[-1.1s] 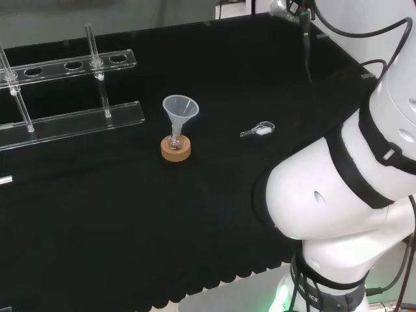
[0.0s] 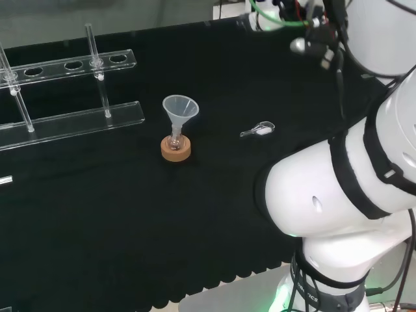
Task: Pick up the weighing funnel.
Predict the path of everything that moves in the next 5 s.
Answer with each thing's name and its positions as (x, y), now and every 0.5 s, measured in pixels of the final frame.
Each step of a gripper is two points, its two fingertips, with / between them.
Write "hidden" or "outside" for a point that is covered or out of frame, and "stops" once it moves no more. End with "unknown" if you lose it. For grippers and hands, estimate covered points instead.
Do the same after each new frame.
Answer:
robot gripper: (239, 22)/(255, 0) (254, 51)/(267, 22) (268, 80)/(279, 44) (283, 118)/(289, 85) (282, 133)/(284, 101) (272, 133)/(274, 101) (266, 132)/(268, 102) (260, 132)/(263, 102) (256, 132)/(260, 104) stops

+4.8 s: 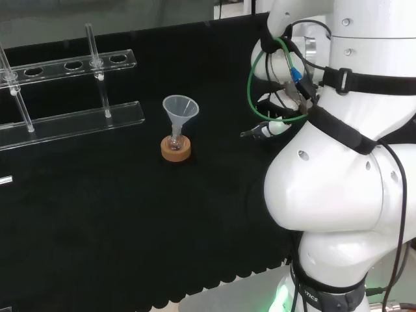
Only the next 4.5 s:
clear glass weighing funnel: (258, 129) (258, 129) (258, 129) (258, 129) (258, 129) (258, 129) (258, 129) (259, 129) (259, 118) (259, 91)
robot gripper: (254, 134)/(256, 107) (256, 134)/(260, 107) (255, 134)/(257, 109) (256, 135)/(257, 113) (256, 135)/(258, 116) (256, 135)/(258, 118) (257, 136)/(259, 120) (258, 137)/(260, 122) (259, 126)/(261, 112) (259, 99)/(262, 85)

